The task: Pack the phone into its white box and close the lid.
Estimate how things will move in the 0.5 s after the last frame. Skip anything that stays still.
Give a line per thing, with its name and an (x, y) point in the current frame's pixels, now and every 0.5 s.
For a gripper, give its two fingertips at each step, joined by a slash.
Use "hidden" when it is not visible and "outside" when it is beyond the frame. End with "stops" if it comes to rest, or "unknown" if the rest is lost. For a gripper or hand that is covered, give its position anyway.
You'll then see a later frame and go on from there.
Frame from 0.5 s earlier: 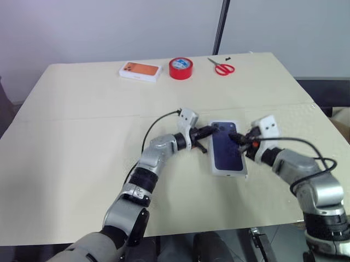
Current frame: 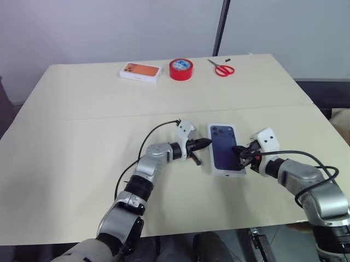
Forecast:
left gripper: (212, 141)/(208, 140) (168, 130)/(155, 115)
right gripper: (232, 148)/(241, 150) (235, 145)/(251, 132)

